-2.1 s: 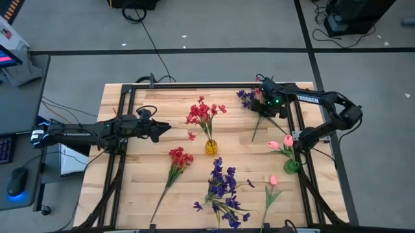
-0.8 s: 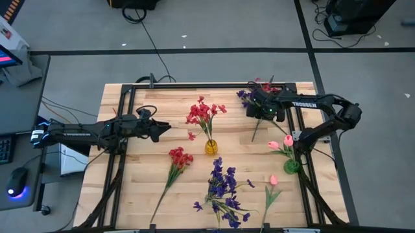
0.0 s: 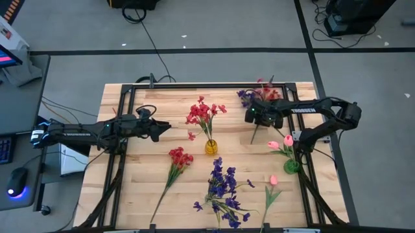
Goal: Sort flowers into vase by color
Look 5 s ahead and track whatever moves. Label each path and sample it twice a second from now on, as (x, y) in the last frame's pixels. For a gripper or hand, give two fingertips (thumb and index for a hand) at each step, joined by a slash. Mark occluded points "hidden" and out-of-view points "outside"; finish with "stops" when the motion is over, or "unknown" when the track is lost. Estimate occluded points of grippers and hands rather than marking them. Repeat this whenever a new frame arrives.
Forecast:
red flower bunch: (264, 104) (250, 103) (245, 93) (242, 69) (239, 75) (239, 93) (234, 102) (223, 108) (216, 108) (212, 110) (210, 115)
purple flower bunch: (256, 107) (244, 108) stops
robot's left gripper: (169, 124)/(172, 126) (169, 124)/(171, 126) (169, 124)/(171, 126) (169, 123)/(171, 126) (168, 121)/(171, 123) (165, 111)/(168, 112) (166, 112)/(169, 113) (170, 114)/(173, 115) (173, 113)/(177, 115) (176, 111)/(179, 113) (176, 109)/(180, 111)
robot's right gripper: (256, 123)/(259, 124) (251, 122)/(251, 122) (248, 112)/(248, 112) (243, 97)/(243, 97) (241, 105)/(241, 105) (243, 120)/(243, 120) (233, 126)/(233, 126) (222, 130)/(222, 130) (215, 128)/(215, 128) (212, 129)/(212, 129) (210, 131)/(210, 131)

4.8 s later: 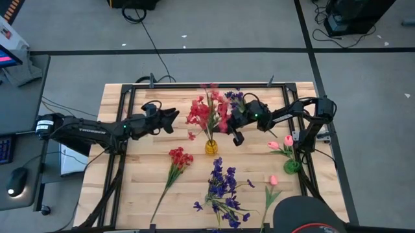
red flower bunch: (211, 112) (209, 120) stops
robot's left gripper: (176, 109)/(180, 112) (176, 109)/(180, 111) (176, 109)/(180, 111) (177, 109)/(180, 112) (180, 114)/(182, 116) (179, 138)/(182, 140) (167, 140)/(171, 142) (160, 143)/(164, 146) (163, 168)/(168, 170) (163, 178)/(169, 181) (164, 185)/(172, 190)
robot's right gripper: (211, 130)/(211, 130) (211, 134)/(210, 131) (213, 137)/(210, 132) (218, 131)/(212, 124) (227, 122)/(220, 114) (236, 105)/(230, 98) (242, 102)/(240, 96) (246, 100)/(247, 94) stops

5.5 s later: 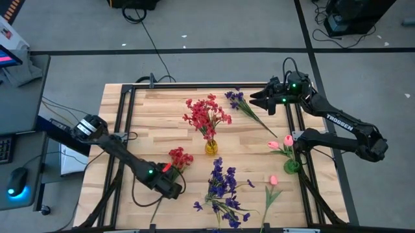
red flower bunch: (174, 172) (172, 170) (171, 169) (171, 167) (171, 151) (168, 132) (159, 112) (165, 110) (183, 117) (197, 126) (206, 130)
robot's left gripper: (160, 185)/(172, 191) (160, 184)/(167, 186) (161, 184)/(164, 185) (165, 183)/(165, 183) (166, 168)/(167, 168) (169, 149)/(169, 149) (169, 129)/(170, 129) (176, 127)/(176, 127) (188, 137)/(188, 137) (204, 141)/(204, 141) (211, 137)/(211, 137)

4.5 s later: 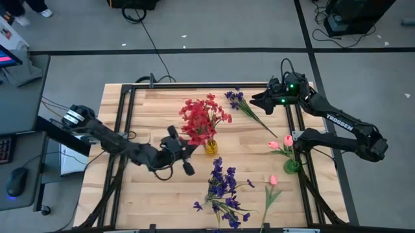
red flower bunch: (208, 121) (209, 120) (211, 120) (213, 121) (217, 125) (215, 127) stops
red flower bunch: (196, 126) (206, 129) (210, 133) (214, 137) (217, 139) (218, 138) (219, 138) (219, 137) (223, 138) stops
yellow glass vase: (211, 147) (211, 148) (211, 149) (210, 150) (209, 152) (208, 154) stops
hand on the left: outside outside outside (75, 1)/(71, 3) (99, 9)/(95, 12) (128, 16)/(124, 18) (149, 16)/(145, 18) (189, 24)/(185, 26) (220, 37)/(216, 39) (258, 42)/(254, 44) (279, 54)/(276, 56)
hand on the right: outside outside outside outside outside outside outside outside outside (327, 18)/(330, 23) (325, 30)/(326, 35)
robot's left gripper: (202, 140)/(203, 140) (211, 137)/(211, 137) (213, 139)/(213, 139) (214, 143)/(214, 143) (213, 147)/(213, 147) (212, 148)/(212, 148) (212, 147)/(212, 148) (212, 146)/(213, 150) (211, 146)/(213, 154) (211, 145)/(213, 152) (213, 142)/(215, 149)

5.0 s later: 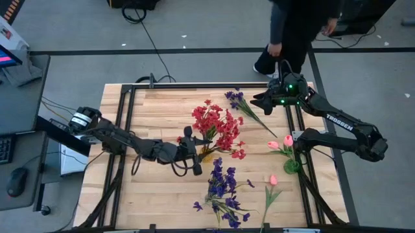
red flower bunch: (226, 137) (234, 133) (238, 129) (238, 130) (236, 133) (234, 135) (232, 140) (229, 146) (233, 142) stops
hand on the left: (279, 54)/(276, 56) (317, 87)/(313, 89) (324, 99)/(320, 102) (353, 106)/(347, 107) (346, 67)/(340, 69) (335, 73)/(330, 76) (332, 60)/(327, 62) (329, 46)/(325, 49) (340, 12)/(336, 14) (337, 8)/(332, 12) outside
hand on the right: (325, 30)/(326, 35) (361, 65)/(361, 70) outside outside (401, 136)/(396, 140) (398, 127)/(394, 133) (395, 100)/(392, 107) (392, 74)/(389, 81) (410, 49)/(410, 54) (396, 55)/(392, 63) (349, 21)/(347, 39)
robot's left gripper: (213, 142)/(215, 149) (215, 141)/(217, 149) (207, 153)/(209, 159) (205, 160)/(207, 165) (203, 162)/(205, 168) (201, 166)/(203, 171) (197, 169)/(198, 174) (195, 170)/(197, 176) (194, 171)/(195, 177) stops
robot's right gripper: (250, 101)/(253, 97) (250, 101)/(253, 97) (241, 126)/(242, 121) (237, 124)/(237, 121) (235, 128)/(234, 125) (233, 132)/(232, 129) (220, 138)/(219, 135) (218, 140)/(217, 137) (221, 141)/(221, 138) (229, 140)/(229, 137) (233, 137)/(233, 133)

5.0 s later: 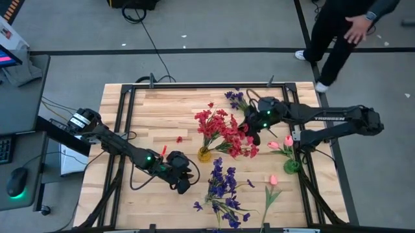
purple flower bunch: (244, 107) (244, 107) (244, 107) (244, 107) (244, 107) (244, 107) (244, 107) (245, 106) (248, 80) (255, 58) (270, 54)
hand on the left: outside outside outside outside outside outside outside (178, 17)/(174, 19) (183, 23)/(180, 26) (196, 23)/(194, 26) (216, 20)/(212, 23)
hand on the right: (346, 19)/(344, 38) (324, 20)/(324, 30) (297, 28)/(298, 35) (272, 23)/(272, 30) (243, 12)/(246, 18) (247, 29)/(250, 34) (239, 27)/(243, 35) (235, 22)/(238, 28) (239, 15)/(242, 19) (256, 15)/(259, 19) (275, 17)/(278, 21)
robot's left gripper: (191, 171)/(193, 176) (190, 174)/(193, 178) (172, 171)/(175, 175) (170, 167)/(173, 171) (171, 166)/(174, 169) (170, 165)/(173, 169) (170, 164)/(173, 167) (170, 161)/(174, 165) (170, 159)/(174, 163) stops
robot's right gripper: (234, 136)/(234, 132) (248, 123)/(250, 120) (260, 114)/(262, 111) (256, 115)/(260, 111) (251, 120)/(257, 115) (251, 121)/(257, 116) (253, 118)/(256, 116) (255, 119)/(255, 119) (255, 98)/(255, 98) (261, 83)/(261, 83) (270, 87)/(270, 87)

